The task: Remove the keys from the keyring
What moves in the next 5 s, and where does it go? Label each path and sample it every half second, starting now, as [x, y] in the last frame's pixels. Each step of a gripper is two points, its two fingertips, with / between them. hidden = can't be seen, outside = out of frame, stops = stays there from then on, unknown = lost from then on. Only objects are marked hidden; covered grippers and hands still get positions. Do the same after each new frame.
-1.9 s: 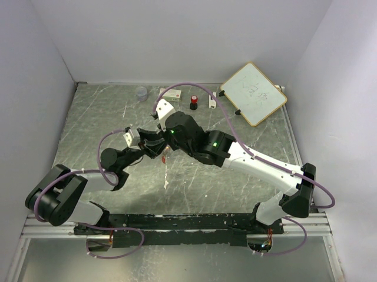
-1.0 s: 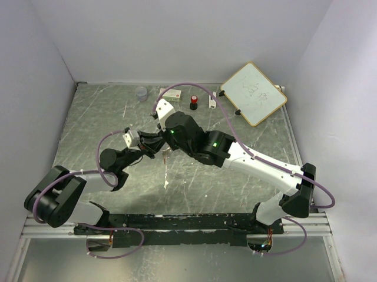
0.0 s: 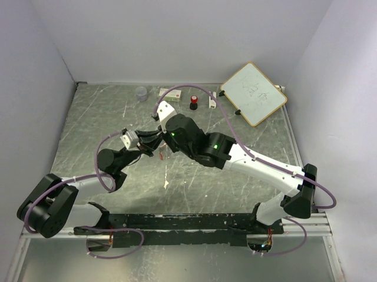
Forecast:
metal keyring with keys and red tag: [163, 149] [161, 148] [161, 148] [160, 147] [157, 145] [152, 143] [137, 134] [134, 141] [140, 145] [145, 148] [151, 147]
robot's left gripper: [167, 130]/[167, 130] [166, 130]/[166, 130] [165, 129]/[165, 129] [163, 128]/[163, 128] [158, 127]/[158, 127] [155, 127]/[155, 127] [131, 115]/[131, 115] [127, 121]/[127, 121] [142, 128]/[142, 128] [150, 131]/[150, 131] [152, 132]/[152, 132]
robot's right gripper: [167, 135]/[168, 134] [166, 137]/[167, 137] [163, 140]/[163, 139] [162, 140]/[162, 140] [159, 140]/[160, 139] [158, 139]/[159, 138] [172, 160]/[173, 159] [184, 143]/[185, 142] [205, 147]/[206, 147] [203, 148]/[204, 148] [197, 149]/[208, 147]

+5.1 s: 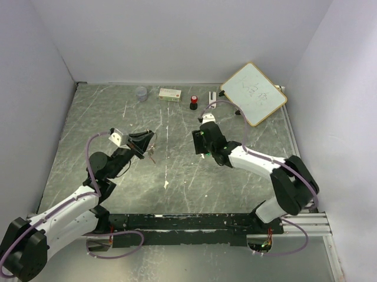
metal keyring with keys and red tag: [153, 146] [156, 140] [157, 140] [158, 139] [158, 137] [158, 136] [157, 137] [160, 141] [167, 140] [165, 152] [165, 157]
robot's left gripper: [152, 132]/[152, 132] [155, 126]/[155, 126] [157, 124]/[157, 124] [157, 123]/[157, 123] [157, 121]/[157, 121] [158, 121]/[158, 121] [157, 120]/[157, 120] [147, 112]/[158, 116] [143, 120]/[153, 124] [145, 125]/[155, 132] [156, 130]/[167, 148]
robot's right gripper: [196, 145]/[207, 142] [186, 150]/[190, 148] [166, 158]/[168, 155] [159, 159]/[162, 155] [153, 155]/[156, 151] [150, 152]/[153, 148] [151, 150]/[151, 149] [158, 154]/[158, 153] [167, 138]/[168, 137] [169, 144]/[169, 144] [169, 146]/[169, 145]

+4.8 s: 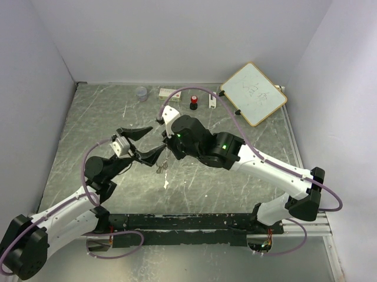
metal keyring with keys and red tag: [163, 162] [166, 155] [165, 159] [166, 156] [166, 154] [165, 155] [166, 154] [166, 158] [162, 155] [164, 161] [161, 157]
robot's left gripper: [153, 128]/[165, 144] [157, 131]/[168, 149] [158, 134]/[166, 147] [160, 137]/[166, 148] [162, 137]/[167, 145] [162, 137]/[167, 145] [162, 139]/[166, 147] [158, 136]/[166, 148] stops

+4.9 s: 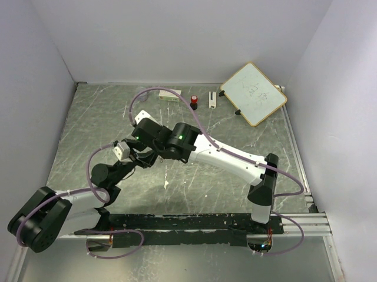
robot's left gripper: [156, 138]/[163, 146] [161, 143]/[166, 150] [163, 144]/[167, 150] [163, 143]/[168, 149] [163, 142]/[168, 147] [162, 141]/[166, 145] [161, 140]/[166, 146] [162, 141]/[166, 146] [163, 142]/[164, 144] [162, 141]/[163, 142] [167, 142]/[167, 143]

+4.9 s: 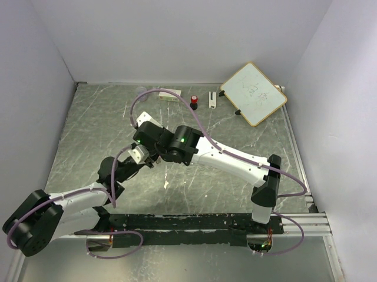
metal keyring with keys and red tag: [158, 159] hidden hidden [171, 158] [171, 162] [168, 159] hidden [161, 155] [165, 158] hidden [178, 144]
robot's left gripper: [166, 142]/[167, 143] [173, 145]/[173, 146] [172, 152]/[172, 152] [167, 143]/[172, 154] [162, 138]/[168, 148] [156, 134]/[163, 143] [144, 131]/[153, 139] [148, 130]/[156, 138] [154, 130]/[161, 139] [162, 134]/[167, 144] [169, 136]/[173, 149]
robot's right gripper: [169, 145]/[170, 144] [175, 144]/[175, 144] [174, 150]/[174, 149] [174, 139]/[174, 139] [173, 139]/[174, 139] [174, 141]/[174, 140] [177, 137]/[177, 136] [174, 133]/[175, 132] stops

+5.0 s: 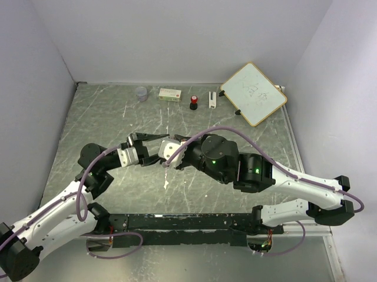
metal keyring with keys and red tag: [178, 144] [176, 144] [171, 145] [166, 148] [171, 146] [171, 146] [171, 146] [169, 147] [167, 148] stops
robot's left gripper: [169, 135]/[173, 149] [172, 139]/[174, 155] [175, 142]/[176, 157] [174, 144]/[175, 159] [175, 142]/[175, 154] [171, 142]/[171, 149] [170, 144]/[169, 154] [171, 144]/[171, 154] [171, 145]/[170, 154] [171, 148]/[170, 153] [171, 150]/[171, 151]
robot's right gripper: [174, 136]/[174, 135] [175, 137]/[175, 136] [173, 139]/[174, 138] [173, 140]/[173, 139] [174, 141]/[174, 140] [174, 141]/[174, 140] [172, 141]/[172, 140] [170, 142]/[171, 141] stops

